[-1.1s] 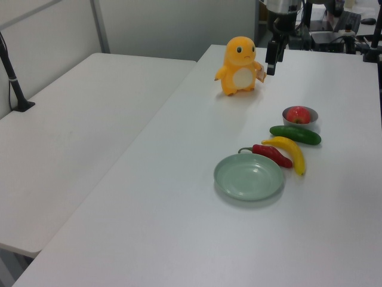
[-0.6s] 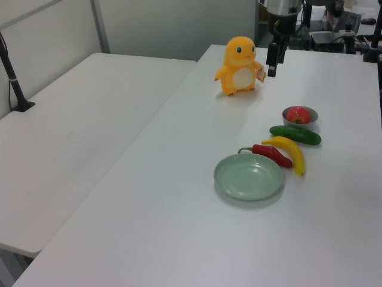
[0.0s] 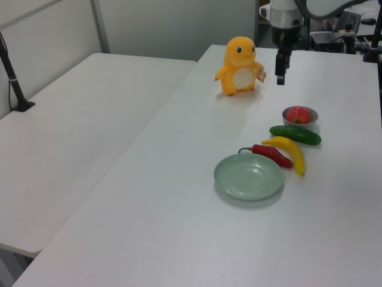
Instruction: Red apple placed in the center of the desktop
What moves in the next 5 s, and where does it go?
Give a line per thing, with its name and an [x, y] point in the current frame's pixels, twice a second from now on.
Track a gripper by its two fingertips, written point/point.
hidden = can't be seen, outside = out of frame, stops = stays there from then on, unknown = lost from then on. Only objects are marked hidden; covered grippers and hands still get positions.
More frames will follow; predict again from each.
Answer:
red apple: [298, 117] [298, 117] [298, 117] [298, 117] [298, 117] [298, 117] [298, 117] [300, 117] [298, 117] [298, 108] [292, 92]
gripper: [285, 69]/[280, 83] [297, 77]/[299, 93] [288, 80]/[307, 89] [277, 87]/[299, 96] [283, 98]/[307, 104] [288, 103]/[313, 107] [289, 109]/[314, 112] [289, 112]/[313, 115] [290, 114]/[308, 117] [293, 106]/[312, 108] [287, 87]/[305, 91]

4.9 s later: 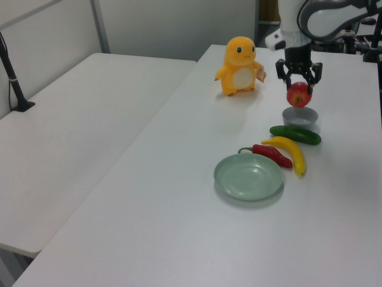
red apple: [299, 94] [269, 88] [245, 104] [228, 119] [227, 129] [228, 133] stops
gripper: [290, 90]/[309, 93] [265, 80]/[276, 89] [246, 95]/[247, 107] [233, 112]/[226, 122] [232, 122]/[225, 132] [233, 125]/[226, 135] [235, 125]/[228, 137] [236, 122]/[228, 136] [259, 89]/[251, 103] [278, 58]/[269, 70] [278, 66]/[268, 76]

